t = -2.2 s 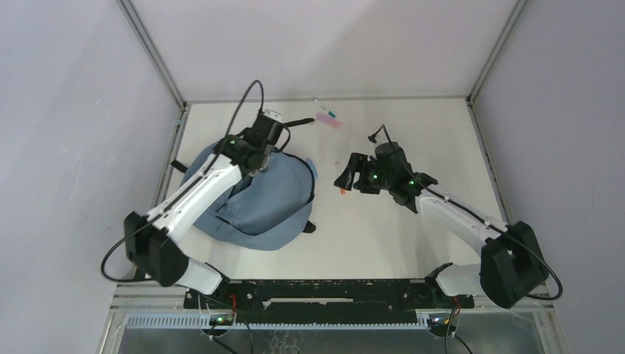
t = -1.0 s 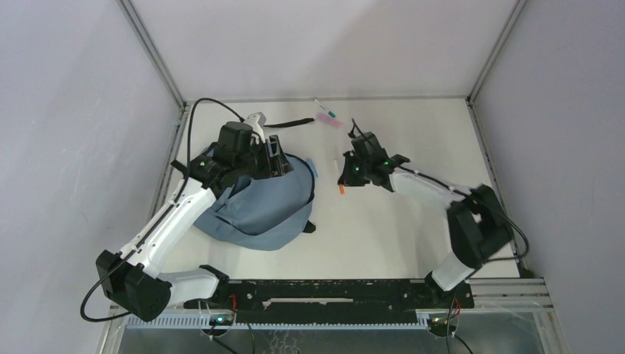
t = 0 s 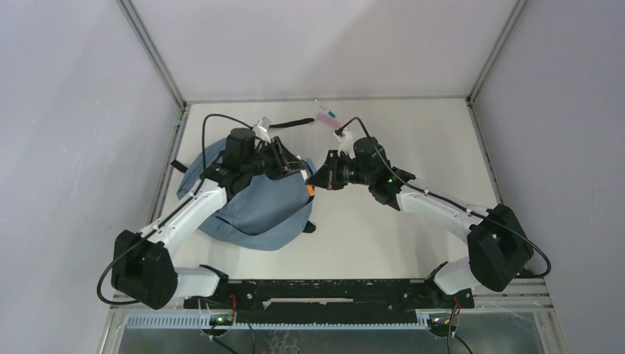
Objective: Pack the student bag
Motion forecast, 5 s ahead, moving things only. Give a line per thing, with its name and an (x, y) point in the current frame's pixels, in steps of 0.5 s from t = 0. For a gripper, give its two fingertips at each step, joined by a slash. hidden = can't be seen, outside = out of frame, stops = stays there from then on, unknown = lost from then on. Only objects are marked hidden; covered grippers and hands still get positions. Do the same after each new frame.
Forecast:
white marker with orange cap: (305, 175) (282, 171) (247, 165) (245, 173) (246, 179) (246, 180) (246, 180) (246, 180) (246, 180) hidden hidden
blue highlighter: (312, 168) (312, 168) (312, 168) (312, 168) (312, 168) (312, 168) (313, 168) (317, 170) (343, 186) (330, 182) (314, 183)
robot's left gripper: (301, 168)/(306, 165) (291, 165)/(291, 165) (247, 154)/(247, 154) (248, 158)/(248, 158) (238, 161)/(253, 165) (255, 152)/(272, 151) (258, 160)/(274, 159) (260, 166)/(276, 165) (276, 168)/(295, 165) (298, 179)/(314, 173) (306, 178)/(315, 174)
robot's right gripper: (308, 182)/(308, 182) (302, 184)/(316, 183) (331, 179)/(346, 180) (332, 179)/(347, 181) (332, 179)/(347, 181) (332, 166)/(349, 168) (311, 165)/(330, 164) (315, 169)/(322, 168) (344, 188)/(344, 188) (327, 182)/(327, 182) (313, 185)/(313, 185)

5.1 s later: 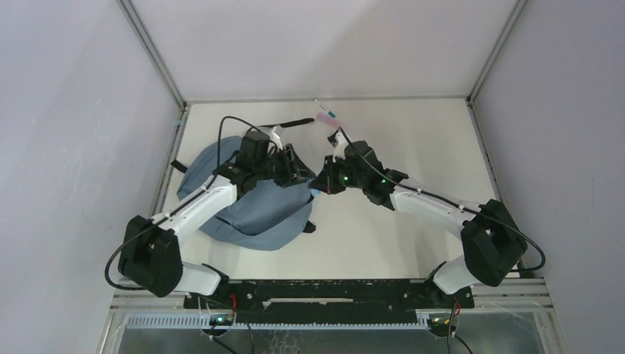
blue highlighter: (312, 183) (311, 184) (253, 173) (243, 176) (245, 179) (245, 180) (245, 180) (245, 180) hidden hidden hidden
robot's left gripper: (307, 179)/(314, 175) (312, 177)/(312, 177) (254, 164)/(254, 164) (243, 166)/(243, 166) (236, 166)/(254, 168) (241, 148)/(262, 145) (256, 162)/(275, 160) (257, 166)/(276, 163) (258, 168)/(277, 165) (255, 167)/(274, 163) (252, 171)/(271, 167)
robot's right gripper: (313, 185)/(313, 185) (309, 186)/(316, 184) (327, 184)/(343, 181) (332, 191)/(347, 189) (343, 175)/(359, 175) (339, 118)/(357, 121) (330, 105)/(348, 108) (327, 91)/(342, 100) (327, 93)/(337, 106) (320, 98)/(330, 110) (320, 104)/(330, 115)

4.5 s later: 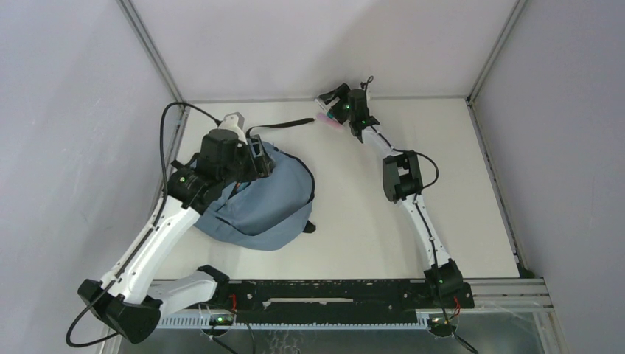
white marker with teal cap: (324, 109) (321, 111) (319, 118) (321, 121) (322, 122) (329, 123) (338, 129) (351, 148) (356, 171) stops
robot's left gripper: (255, 167)/(274, 163) (252, 171)/(271, 167) (252, 175)/(270, 172) (253, 177)/(271, 173) (252, 180)/(271, 176) (252, 181)/(270, 178) (253, 182)/(271, 178) (256, 181)/(275, 178) (280, 186)/(297, 182) (289, 188)/(305, 182) (284, 185)/(300, 179)
robot's right gripper: (320, 98)/(329, 110) (320, 105)/(330, 115) (320, 115)/(327, 121) (325, 123)/(330, 126) (330, 126)/(334, 128) (329, 131)/(333, 132) (337, 142)/(338, 142) (354, 166)/(354, 166) (348, 191)/(348, 191) (357, 177)/(368, 178) (356, 176)/(359, 176)

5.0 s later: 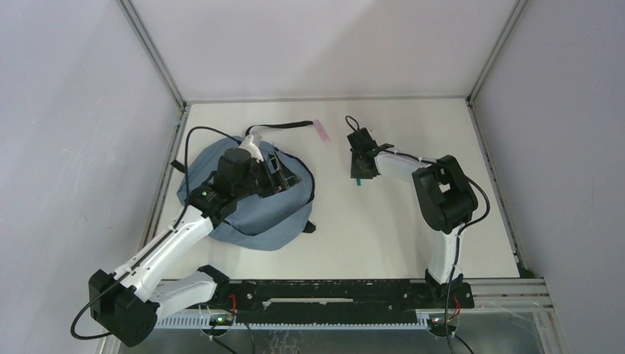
white marker with teal cap: (356, 170) (353, 181) (326, 181) (318, 185) (311, 188) hidden hidden hidden hidden hidden hidden
robot's left gripper: (284, 184)/(300, 179) (287, 189)/(304, 183) (303, 188)/(318, 181) (314, 182)/(318, 180) (289, 171)/(289, 171) (249, 161)/(249, 161) (251, 166)/(251, 166) (236, 165)/(251, 169) (233, 159)/(256, 158) (248, 181)/(269, 179) (250, 181)/(270, 179)
robot's right gripper: (355, 176)/(361, 177) (355, 189)/(355, 189) (329, 190)/(329, 190) (319, 193)/(319, 193) (321, 189)/(336, 187) (339, 185)/(356, 185) (342, 187)/(359, 187) (343, 184)/(359, 185) (323, 151)/(346, 149) (317, 139)/(335, 137) (328, 140)/(328, 140)

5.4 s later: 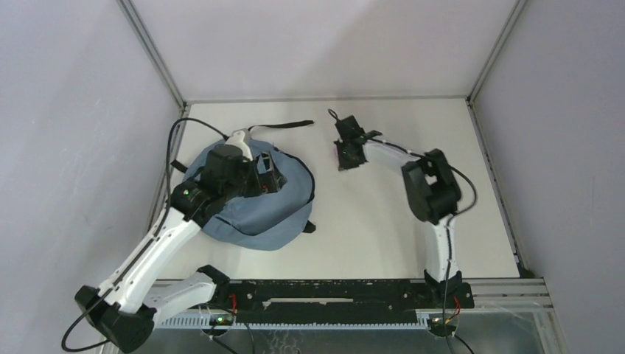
pink highlighter: (338, 155) (345, 168) (339, 170) (333, 173) (272, 172) hidden hidden (243, 175) stops
robot's left gripper: (259, 183)/(285, 179) (303, 179)/(321, 173) (328, 181)/(340, 174) (339, 175)/(339, 175) (266, 154)/(266, 154) (248, 164)/(248, 164) (238, 168)/(253, 175) (212, 171)/(222, 168) (223, 223)/(230, 213) (217, 216)/(219, 208) (216, 214)/(219, 204)
robot's right gripper: (345, 167)/(345, 167) (350, 186)/(350, 186) (344, 188)/(344, 188) (337, 192)/(347, 190) (341, 185)/(360, 183) (341, 187)/(360, 186) (341, 188)/(360, 187) (340, 189)/(358, 189) (336, 191)/(354, 190) stops

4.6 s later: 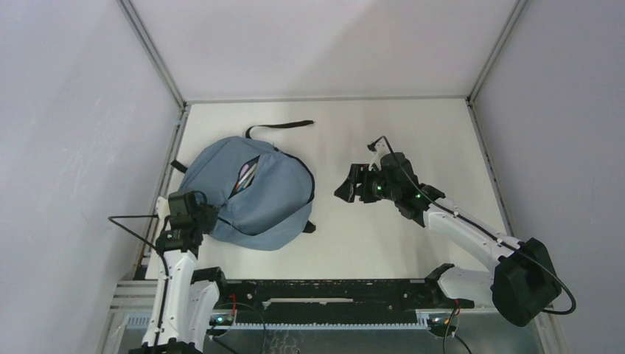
blue backpack: (250, 194) (250, 194) (250, 194) (250, 194) (250, 194) (250, 194) (250, 194) (253, 192) (256, 191) (267, 190) (270, 190)
robot's left gripper: (215, 217)/(217, 208) (218, 211)/(220, 202) (221, 207)/(222, 200) (219, 203)/(219, 203) (222, 200)/(223, 199) (222, 199)/(222, 199) (225, 195)/(225, 195) (239, 177)/(239, 177) (241, 175)/(241, 175) (270, 186)/(279, 181) (226, 182)/(237, 175)
robot's right gripper: (336, 193)/(353, 191) (336, 193)/(353, 192) (335, 194)/(352, 193) (333, 196)/(350, 194) (277, 212)/(294, 205) (268, 224)/(285, 217) (269, 230)/(286, 222) (275, 240)/(291, 231) (277, 238)/(294, 228) (311, 194)/(329, 189) (287, 206)/(304, 198)

